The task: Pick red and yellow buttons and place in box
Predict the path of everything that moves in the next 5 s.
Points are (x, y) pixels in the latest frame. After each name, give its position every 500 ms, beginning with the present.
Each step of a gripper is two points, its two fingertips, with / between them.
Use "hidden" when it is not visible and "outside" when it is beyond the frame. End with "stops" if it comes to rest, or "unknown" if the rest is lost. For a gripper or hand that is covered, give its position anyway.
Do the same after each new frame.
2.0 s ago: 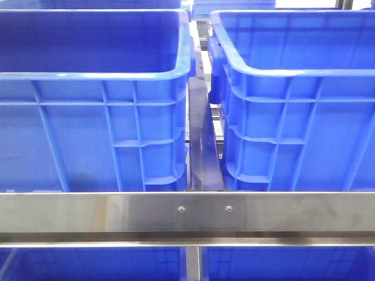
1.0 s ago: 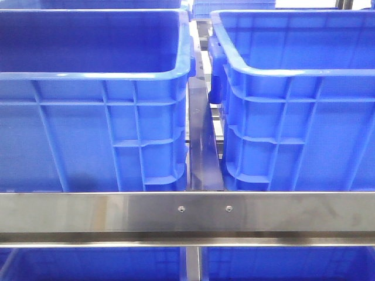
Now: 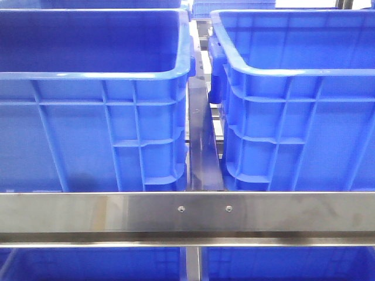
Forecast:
left gripper: outside (23, 30)/(67, 32) (45, 64)/(84, 64) (65, 100)/(97, 98) (73, 114)/(96, 112) (78, 82)/(93, 79) (78, 15)/(94, 13) outside outside outside outside

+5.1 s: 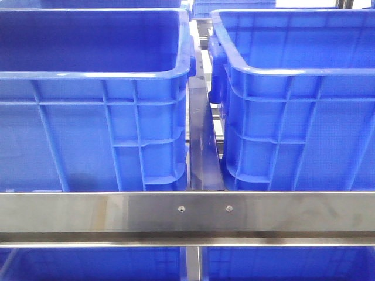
red push button: hidden hidden hidden hidden hidden hidden hidden (233, 1) (302, 7) (316, 26) (312, 48)
right gripper: outside outside outside outside outside outside outside outside (319, 0)/(336, 5) (313, 20)/(330, 24) (305, 45)/(322, 47)

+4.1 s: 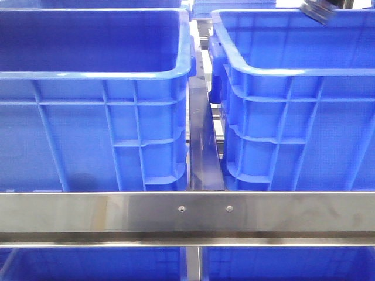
red push button: (319, 9) (315, 31) (311, 52) hidden hidden (309, 67) stops
right gripper: (319, 0)/(336, 5) (311, 25)/(328, 28) (304, 50)/(321, 52) (297, 73)/(315, 75) (294, 70)/(321, 72) (292, 66)/(326, 67) outside outside outside outside outside

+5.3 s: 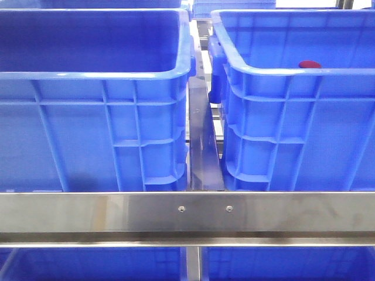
left gripper: outside (0, 52)/(21, 52) (0, 81)/(21, 80) (0, 101)/(27, 99) (4, 110)/(25, 108) (2, 78)/(19, 73) (0, 54)/(14, 46) outside outside outside outside

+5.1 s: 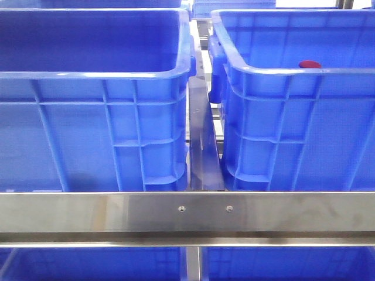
right gripper: outside outside outside outside outside outside outside outside (359, 52)/(374, 56) (353, 63)/(374, 67) (342, 71)/(374, 75)

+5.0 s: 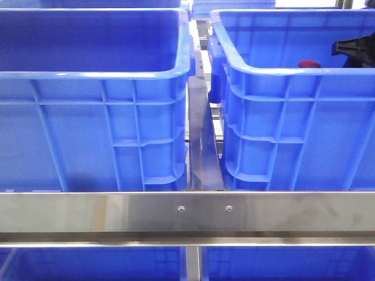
right gripper: (342, 71)/(374, 75) (353, 45)/(374, 49) outside outside outside outside outside outside outside outside outside

